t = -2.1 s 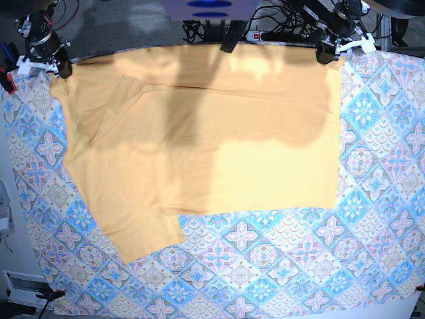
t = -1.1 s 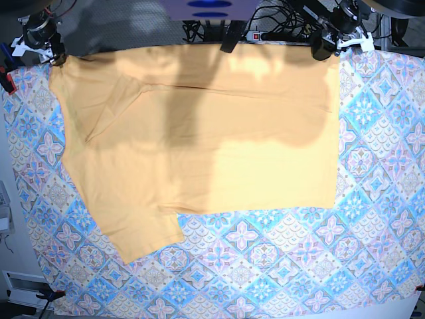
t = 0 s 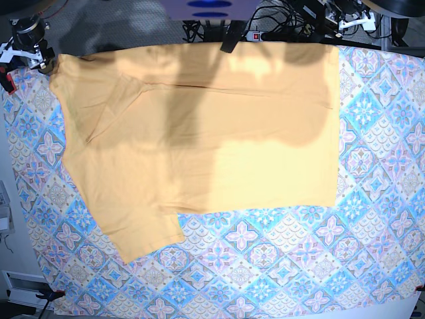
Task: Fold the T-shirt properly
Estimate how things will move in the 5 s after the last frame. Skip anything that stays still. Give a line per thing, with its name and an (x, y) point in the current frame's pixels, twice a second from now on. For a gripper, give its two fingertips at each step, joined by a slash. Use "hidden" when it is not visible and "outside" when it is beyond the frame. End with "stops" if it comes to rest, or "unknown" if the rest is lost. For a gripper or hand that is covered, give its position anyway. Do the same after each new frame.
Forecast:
robot's left gripper: (316, 24)/(314, 31) (329, 57)/(327, 63) (351, 109)/(346, 115) (369, 160)/(362, 166) (356, 183)/(349, 188) (346, 195)/(339, 200) (333, 189)/(326, 193) (333, 185)/(326, 189) (326, 183)/(318, 187) (337, 176)/(330, 181) (343, 175)/(334, 181)
robot's right gripper: (55, 68)/(49, 51) (55, 90)/(46, 75) (80, 128)/(64, 118) (104, 155)/(81, 151) (107, 154)/(84, 151) (108, 152)/(85, 149) (111, 150)/(88, 147) (111, 151)/(88, 148) (111, 151)/(88, 148) (114, 150)/(92, 147) (119, 150)/(97, 148)

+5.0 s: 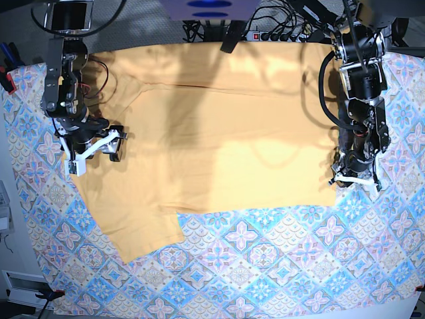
robot's left gripper: (343, 175)/(334, 181) (334, 173)/(324, 180) (324, 172)/(319, 175) (319, 167)/(318, 167) (330, 166)/(330, 166) (330, 166)/(329, 167) (330, 166)/(329, 166) (329, 165)/(329, 166) (329, 166)/(329, 166) (331, 171)/(330, 171) (331, 170)/(330, 171)
robot's right gripper: (119, 150)/(97, 148) (120, 146)/(97, 144) (120, 144)/(97, 142) (119, 150)/(95, 148) (94, 188)/(72, 183) (100, 187)/(79, 188) (98, 188)/(78, 189) (96, 183)/(78, 183) (101, 180)/(98, 181) (94, 189)/(94, 189) (100, 196)/(83, 197)

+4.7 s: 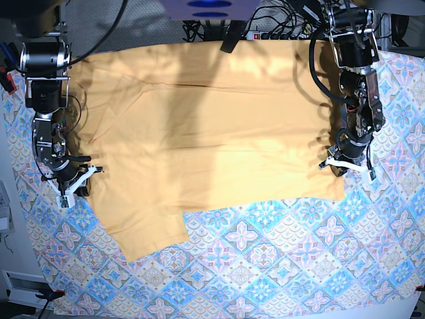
yellow T-shirt: (194, 132) (194, 132) (194, 132) (194, 132) (195, 133) (193, 130) (189, 120) (185, 113) (180, 106) (178, 103) (178, 103)
robot's left gripper: (331, 170)/(330, 171) (331, 168)/(330, 168) (330, 167)/(330, 167) (330, 167)/(330, 167) (330, 167)/(330, 167) (332, 168)/(332, 168) (331, 150)/(330, 150) (328, 129)/(327, 129) (325, 107)/(325, 107) (325, 91)/(324, 91) (330, 86)/(317, 88)
robot's right gripper: (89, 187)/(86, 188) (103, 185)/(86, 186) (96, 183)/(79, 183) (101, 180)/(98, 181) (94, 192)/(92, 192) (81, 180)/(79, 180) (69, 169)/(67, 169) (63, 155)/(62, 155) (55, 150)/(54, 150) (59, 147)/(58, 147) (60, 143)/(53, 144)

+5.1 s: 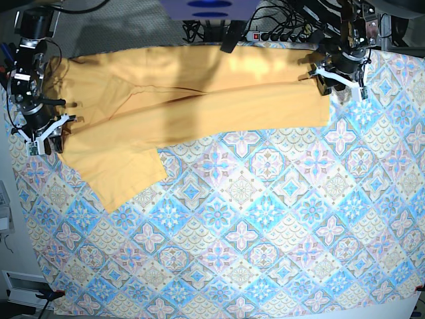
yellow T-shirt: (178, 103) (178, 103) (178, 103) (178, 103) (179, 100) (181, 95) stops
robot's left gripper: (329, 85)/(316, 88) (326, 89)/(313, 92) (327, 94)/(314, 96) (325, 95)/(312, 98) (325, 96)/(312, 99) (325, 98)/(313, 101) (326, 98)/(313, 101) (326, 98)/(313, 101) (338, 100)/(326, 103) stops
robot's right gripper: (61, 144)/(51, 146) (89, 177)/(73, 180) (98, 180)/(82, 184) (96, 175)/(95, 175) (72, 168)/(71, 168) (57, 130)/(57, 130) (60, 103)/(58, 104) (60, 90)/(56, 91) (64, 114)/(60, 116) (70, 129)/(63, 131) (66, 114)/(51, 116)

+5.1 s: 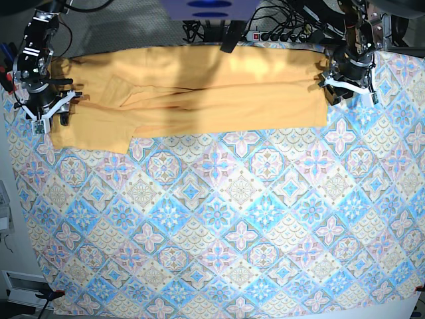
robot's left gripper: (336, 96)/(324, 100) (336, 101)/(324, 105) (337, 105)/(325, 109) (337, 104)/(325, 108) (337, 103)/(325, 107) (332, 94)/(314, 100) (326, 92)/(308, 97) (325, 89)/(308, 94) (315, 94)/(303, 96) (295, 82)/(286, 83) (315, 99)/(314, 99)
robot's right gripper: (65, 116)/(52, 117) (62, 114)/(61, 114) (43, 96)/(43, 97) (66, 98)/(63, 99) (87, 101)/(77, 104) (116, 99)/(107, 103) (115, 96)/(107, 100) (116, 96)/(107, 101) (115, 96)/(107, 101) (121, 102)/(113, 107) (119, 99)/(110, 104)

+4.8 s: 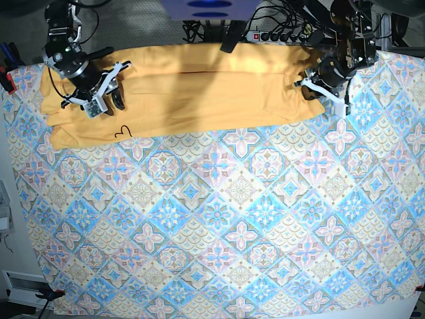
yellow T-shirt: (177, 92) (185, 98) (186, 103) (166, 102) (163, 102) (160, 100) stops
robot's left gripper: (303, 90)/(300, 91) (328, 106)/(326, 107) (293, 123)/(291, 123) (240, 123)/(239, 122) (231, 127)/(229, 126) (212, 121)/(211, 120) (198, 117)/(197, 116) (219, 122)/(200, 111) (240, 104)/(220, 94) (235, 105)/(217, 98) (200, 102)/(196, 100)

